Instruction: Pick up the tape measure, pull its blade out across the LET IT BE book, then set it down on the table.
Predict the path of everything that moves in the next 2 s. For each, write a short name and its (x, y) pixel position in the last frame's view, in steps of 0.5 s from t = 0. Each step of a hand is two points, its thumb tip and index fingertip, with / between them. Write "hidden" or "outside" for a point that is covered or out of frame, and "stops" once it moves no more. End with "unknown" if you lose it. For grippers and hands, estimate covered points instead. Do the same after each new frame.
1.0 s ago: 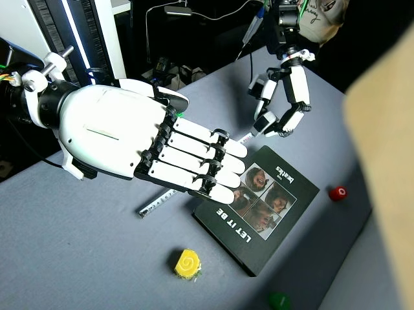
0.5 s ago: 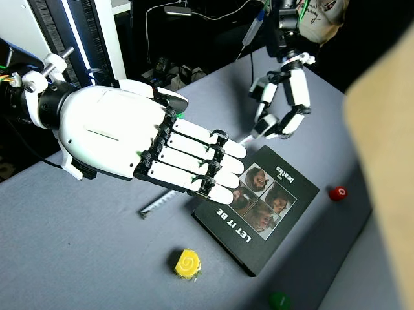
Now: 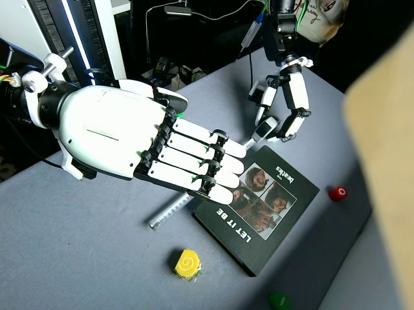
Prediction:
left robot hand: (186, 105)/(245, 153) (186, 104)/(245, 152) (185, 104)/(244, 152) (185, 126)/(209, 146) (184, 147)/(175, 141)
right robot hand: (257, 124)/(268, 139) (258, 124)/(283, 150) (293, 125)/(333, 157) (269, 126)/(298, 148) (245, 127)/(264, 139)

